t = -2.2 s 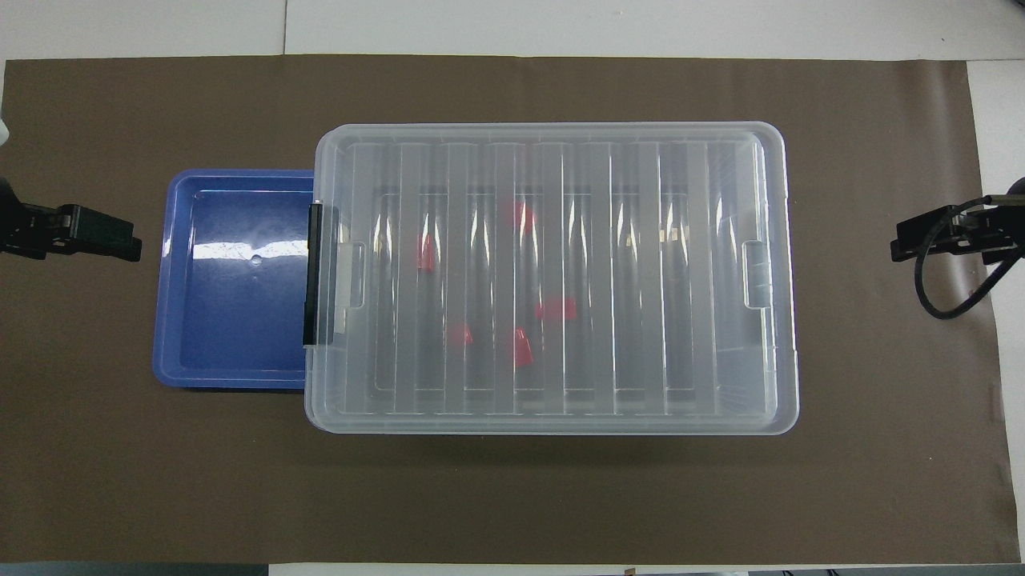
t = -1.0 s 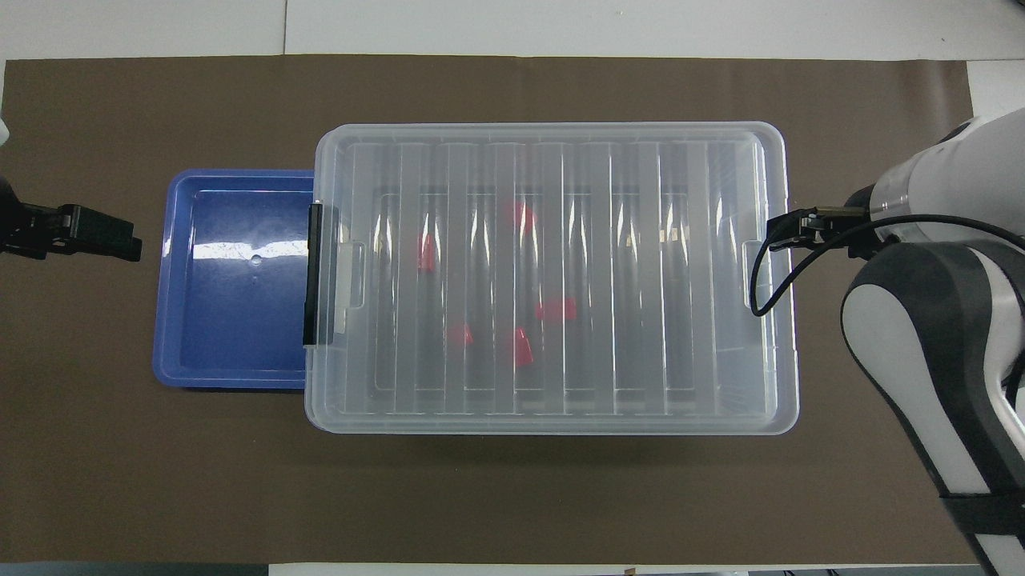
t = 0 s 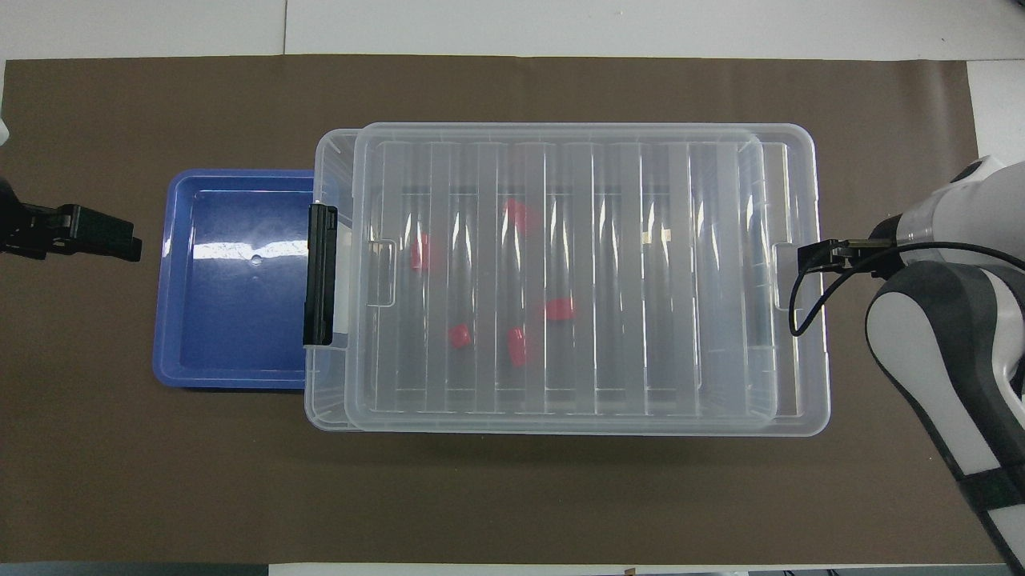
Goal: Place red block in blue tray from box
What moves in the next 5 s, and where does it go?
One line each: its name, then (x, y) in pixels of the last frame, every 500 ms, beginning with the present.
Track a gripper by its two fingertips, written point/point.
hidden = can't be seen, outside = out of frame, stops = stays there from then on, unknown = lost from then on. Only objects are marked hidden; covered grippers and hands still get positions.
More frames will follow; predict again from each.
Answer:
clear plastic lid: (586, 277) (634, 278) (674, 278) (709, 279) (724, 280) stops
robot's left gripper: (126, 247)/(36, 247) (126, 247)/(36, 247) (126, 247)/(36, 247) (171, 260)/(84, 254) (327, 262)/(250, 253) (423, 261)/(355, 257) (451, 251)/(391, 250) (454, 257)/(401, 255) (442, 260)/(416, 260) (437, 257)/(416, 257) (404, 256)/(380, 257)
robot's right gripper: (874, 267)/(807, 265) (915, 266)/(849, 268) (956, 265)/(890, 272) (997, 268)/(930, 277) (1007, 270)/(940, 280) (1015, 269)/(948, 279) outside/(956, 246) (1005, 260)/(921, 266) (985, 264)/(902, 270) (987, 262)/(904, 267) (987, 263)/(914, 267)

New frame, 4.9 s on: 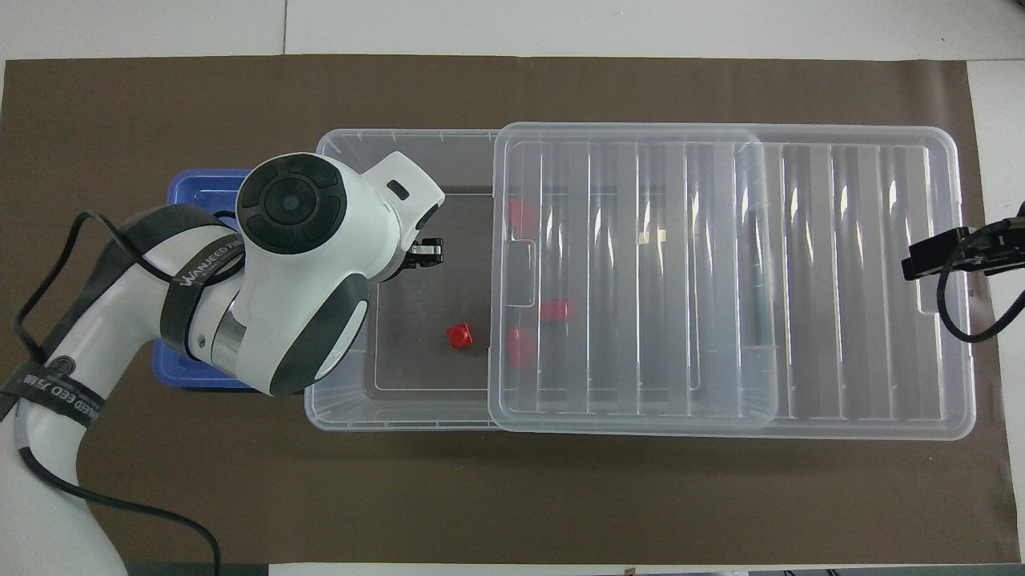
clear plastic lid: (729, 280) (729, 280) (729, 280) (725, 280) (692, 278) (608, 277) (577, 277) (554, 277) stops
red block: hidden (311, 226) (240, 222) (241, 237) (250, 243) (250, 245) stops
robot's left gripper: (409, 255)/(385, 256) (322, 255)/(295, 256) (247, 245)/(222, 245) (247, 256)/(225, 255) (257, 259)/(237, 258) (264, 259)/(224, 257) (247, 234)/(184, 232) (196, 223)/(121, 221) (161, 237)/(79, 237) (138, 271)/(49, 270) (139, 282)/(50, 282)
robot's right gripper: (989, 264)/(911, 268) (1018, 267)/(1008, 268) (1023, 278)/(1022, 278) (985, 273)/(985, 273) (928, 266)/(928, 266) (842, 261)/(842, 261) (814, 262)/(813, 262) (795, 264)/(794, 264) (794, 265)/(793, 265) (849, 265)/(840, 264) (979, 258)/(904, 250)

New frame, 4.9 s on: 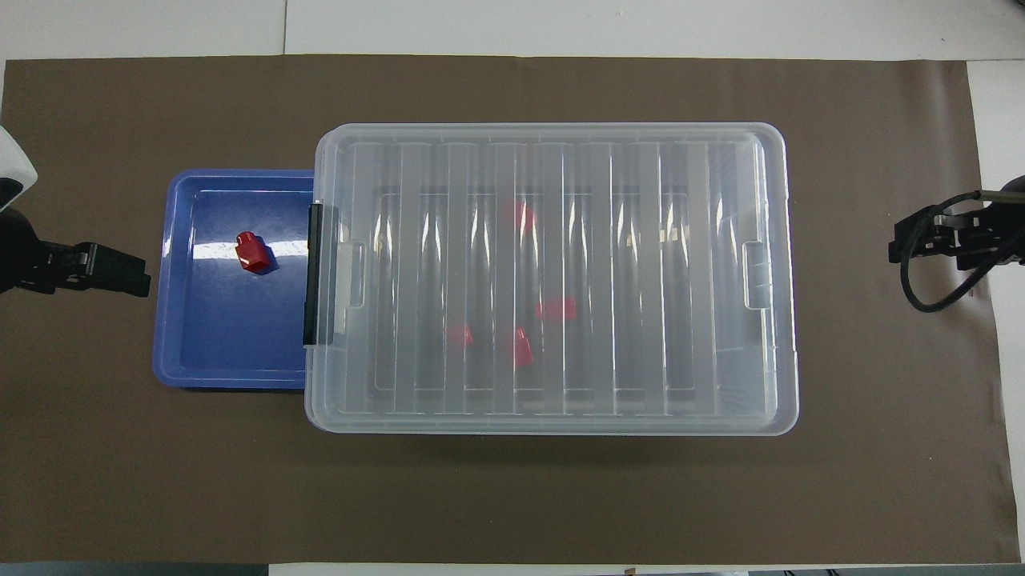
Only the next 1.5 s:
robot's right gripper: (956, 258)/(896, 252) (991, 258)/(907, 249) (1012, 250)/(926, 244) (1013, 246)/(927, 241)

